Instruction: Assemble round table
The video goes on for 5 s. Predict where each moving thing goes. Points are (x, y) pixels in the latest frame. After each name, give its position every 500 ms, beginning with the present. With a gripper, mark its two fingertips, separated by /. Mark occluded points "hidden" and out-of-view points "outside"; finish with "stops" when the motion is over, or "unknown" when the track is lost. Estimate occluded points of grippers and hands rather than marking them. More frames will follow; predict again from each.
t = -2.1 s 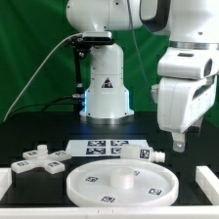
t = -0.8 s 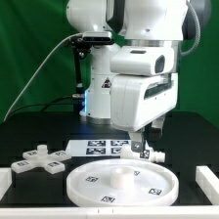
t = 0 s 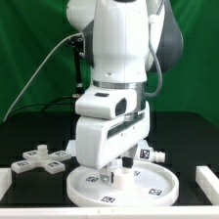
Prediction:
white round tabletop: (123, 185) (123, 186) (124, 186) (127, 185) (127, 185) (127, 185) (128, 185) (132, 186) (147, 190) (149, 189) (149, 189)
gripper: (109, 180)/(125, 166) (111, 182)/(127, 169) (119, 175)/(120, 174) (123, 169)/(123, 169) (126, 174)/(134, 167) (119, 180)/(135, 167) (118, 188)/(135, 174) (123, 186)/(133, 177) (139, 190)/(149, 181) (139, 192)/(153, 179) (136, 184)/(153, 171)

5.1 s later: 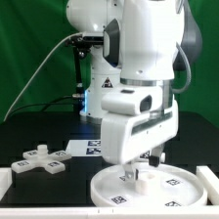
white cylindrical table leg: (142, 154) (142, 154) (142, 154) (142, 154) (142, 154) (142, 154) (142, 154) (142, 154) (142, 153) (141, 151) (144, 149)
gripper: (133, 175)/(152, 164) (130, 162)/(154, 154) (129, 145)/(162, 143) (134, 143)/(168, 143) (128, 140)/(155, 143) (128, 141)/(143, 146) (129, 142)/(141, 147) (120, 145)/(129, 151) (131, 152)/(141, 160) (133, 153)/(139, 159) (138, 150)/(150, 153)

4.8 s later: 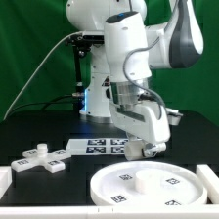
white cylindrical table leg: (144, 150) (145, 149) (155, 148) (154, 150) (151, 150) (151, 150) (151, 150) (151, 150) (150, 144) (150, 135) (149, 128)
gripper: (138, 150)/(148, 155) (138, 150)/(150, 154) (148, 153)/(166, 153) (144, 153)/(170, 153) (138, 150)/(167, 151) (136, 143)/(165, 144) (137, 147)/(166, 148) (136, 147)/(165, 149) (138, 150)/(160, 152) (140, 148)/(158, 149) (138, 130)/(158, 128)

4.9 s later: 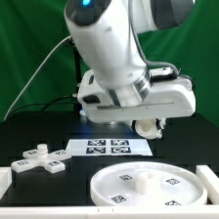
white cylindrical table leg: (149, 128) (150, 129) (151, 130) (151, 132) (151, 138) (150, 144) (150, 150) (150, 155) (153, 156) stops
gripper: (138, 129)/(158, 127) (135, 118)/(157, 114) (140, 122)/(164, 120) (138, 120)/(163, 118) (139, 119)/(163, 118) (136, 127)/(160, 126) (138, 137)/(161, 136) (138, 144)/(161, 143) (139, 145)/(163, 144) (139, 146)/(176, 141) (135, 147)/(172, 142)

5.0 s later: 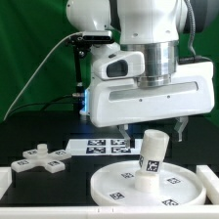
white cylindrical table leg: (153, 156) (150, 156) (149, 157) (150, 158) (151, 158) (150, 158) (148, 158) (147, 158) (148, 159) stops
gripper: (135, 147)/(172, 142) (139, 146)/(164, 144) (138, 143)/(158, 146) (143, 142)/(155, 147) (135, 143)/(169, 145) (129, 146)/(168, 143) (136, 146)/(160, 143) (136, 143)/(156, 146) (148, 141)/(157, 147) (138, 143)/(170, 145) (133, 145)/(171, 143)

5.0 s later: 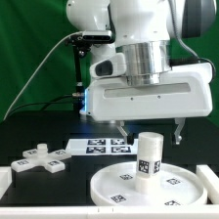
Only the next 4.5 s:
gripper: (133, 145)/(171, 143) (130, 149)/(164, 145) (136, 147)/(159, 147) (146, 145)/(159, 150) (137, 144)/(165, 149) (131, 147)/(169, 146) (135, 149)/(171, 144) (138, 151)/(164, 146) (138, 150)/(162, 148) (136, 148)/(156, 151)

